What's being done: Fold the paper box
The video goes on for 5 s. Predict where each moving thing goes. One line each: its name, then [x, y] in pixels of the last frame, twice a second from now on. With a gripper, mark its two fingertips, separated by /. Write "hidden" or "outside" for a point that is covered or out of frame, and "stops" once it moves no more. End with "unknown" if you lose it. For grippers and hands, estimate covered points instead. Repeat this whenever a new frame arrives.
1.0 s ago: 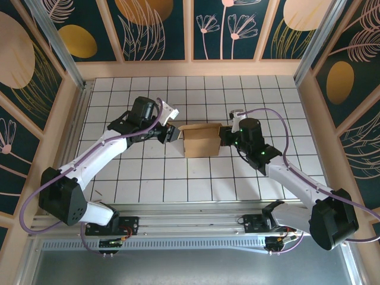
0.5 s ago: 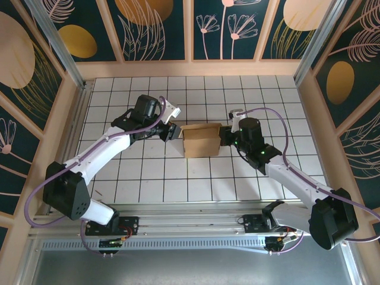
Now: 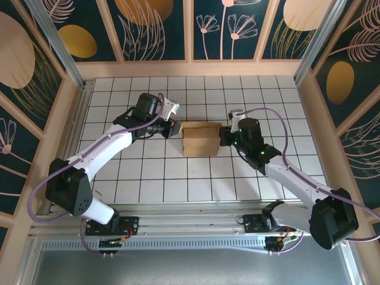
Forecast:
robot's left gripper: [181, 128]/[181, 128] [185, 123]/[185, 123] [185, 122]/[185, 122] [184, 125]/[184, 125] [182, 130]/[183, 130] [178, 133]/[189, 136] [171, 127]/[181, 127] [169, 128]/[177, 121] [175, 134]/[181, 127] [176, 135]/[179, 131] [173, 133]/[178, 131]
robot's right gripper: [220, 128]/[220, 128] [220, 128]/[220, 128] [220, 128]/[220, 128] [219, 129]/[219, 129] [218, 131]/[218, 131] [216, 133]/[216, 133] [210, 134]/[222, 132] [215, 124]/[222, 130] [212, 128]/[218, 134] [212, 132]/[217, 136] [211, 132]/[217, 135]

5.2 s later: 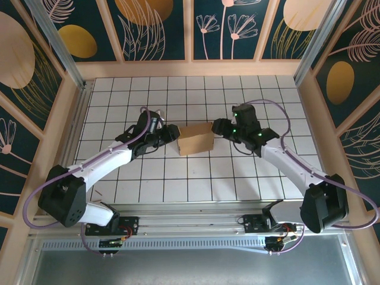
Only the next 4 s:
brown cardboard box: [196, 139] [197, 145] [198, 152] [199, 159] [198, 149] [191, 122] [191, 118] stops
robot's left gripper: [172, 135]/[178, 132] [172, 144]/[182, 138] [179, 160]/[186, 156] [173, 164]/[183, 160] [180, 155]/[188, 152] [174, 127]/[181, 125] [170, 108]/[181, 105] [114, 123]/[138, 119] [94, 146]/[116, 140]
robot's right gripper: [214, 127]/[224, 131] [214, 129]/[220, 132] [215, 155]/[219, 156] [216, 166]/[223, 169] [213, 156]/[217, 158] [206, 125]/[209, 127] [209, 112]/[217, 116] [261, 124]/[279, 132] [257, 135]/[276, 139]

